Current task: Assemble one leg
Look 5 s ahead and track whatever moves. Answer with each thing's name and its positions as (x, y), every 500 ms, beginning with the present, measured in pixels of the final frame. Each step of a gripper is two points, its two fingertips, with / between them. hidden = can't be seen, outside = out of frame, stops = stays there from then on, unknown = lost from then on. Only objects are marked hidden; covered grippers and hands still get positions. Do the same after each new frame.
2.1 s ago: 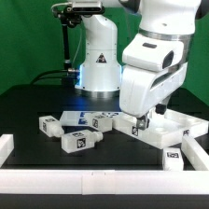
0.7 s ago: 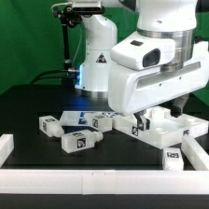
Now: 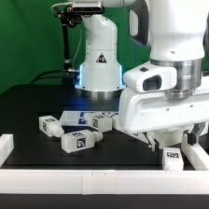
white table leg with tags: (173, 160) (172, 160) (167, 161) (161, 160) (153, 155) (145, 149) (132, 139) (99, 115) (69, 109) (35, 108) (27, 107)
gripper: (157, 150)/(189, 144) (147, 161)/(179, 153) (150, 164)/(182, 156) (148, 166)/(180, 158) (145, 167)/(176, 159) (154, 165)/(168, 161) (123, 138)/(137, 135) (95, 117)/(110, 115) (61, 109)/(76, 107) (30, 111)/(44, 109) (19, 106)/(33, 104)

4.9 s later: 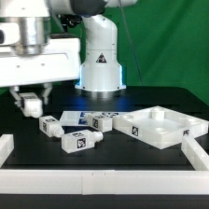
white table leg with tags: (31, 105) (10, 118) (14, 127) stops
white square tabletop: (161, 126) (161, 126) (161, 126) (161, 126) (161, 126) (161, 126) (161, 126) (161, 126) (161, 126) (161, 126) (156, 114)
gripper: (27, 108)/(42, 106) (3, 118)/(16, 117) (5, 129)/(19, 127) (7, 107)/(38, 102) (50, 99)/(79, 93) (76, 98)/(101, 93) (114, 112)/(135, 106) (125, 125)/(144, 118) (131, 137)/(152, 130) (138, 135)/(144, 132) (140, 134)/(142, 133)

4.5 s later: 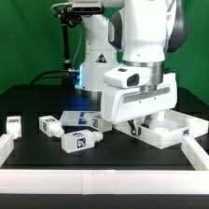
white square tabletop: (161, 126) (156, 114) (152, 102) (148, 96) (151, 111) (153, 126) (154, 140) (151, 147) (151, 151) (152, 155) (152, 155)
gripper: (138, 135)/(144, 132) (140, 134)/(142, 133) (128, 100)/(129, 100) (122, 100)/(124, 99) (98, 106)/(101, 106) (98, 117)/(101, 116) (107, 142)/(110, 142) (104, 149)/(107, 149) (104, 156)/(107, 156) (104, 161)/(108, 161) (97, 162)/(116, 162)

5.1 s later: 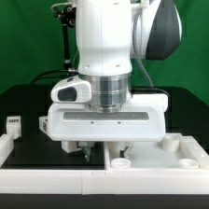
gripper: (96, 162)/(117, 162) (89, 125)/(124, 125) (89, 124)/(124, 123) (101, 111)/(131, 111) (101, 112)/(131, 111) (86, 114)/(110, 109) (105, 117)/(128, 112) (113, 118)/(135, 112) (100, 117)/(122, 111) (94, 122)/(116, 115) (89, 126)/(111, 121)

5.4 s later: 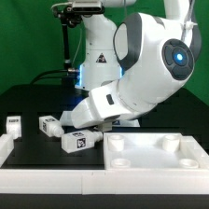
white table leg with tags: (100, 121) (119, 104) (128, 99) (135, 94) (130, 97) (144, 100) (141, 112) (175, 118) (184, 121) (187, 131) (194, 136)
gripper: (92, 126)/(109, 122) (115, 107)/(124, 105) (126, 100)/(136, 98) (131, 93)/(143, 90) (121, 95)/(133, 93) (144, 95)/(159, 93) (135, 101)/(149, 102) (169, 109)/(184, 108) (177, 111)/(192, 110) (177, 120)/(192, 119) (190, 125)/(205, 123)

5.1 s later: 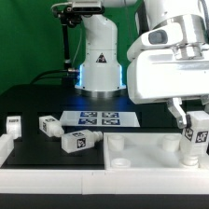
white square tabletop: (152, 155) (150, 154) (149, 154) (148, 154) (148, 154) (148, 154) (148, 154) (147, 154) (147, 153) (152, 154) (152, 155)
white table leg with tags: (195, 137) (191, 142) (189, 143) (187, 144) (186, 144) (186, 144) (185, 144) (182, 144) (183, 143) (191, 143) (191, 145)
gripper: (189, 126)/(205, 124) (183, 132)/(199, 131) (178, 135)/(193, 134) (170, 136)/(201, 134) (172, 137)/outside (167, 139)/(204, 131) (164, 141)/(197, 135) (171, 140)/(192, 136) (174, 138)/(191, 137) (183, 136)/(201, 139) (185, 137)/(199, 142)

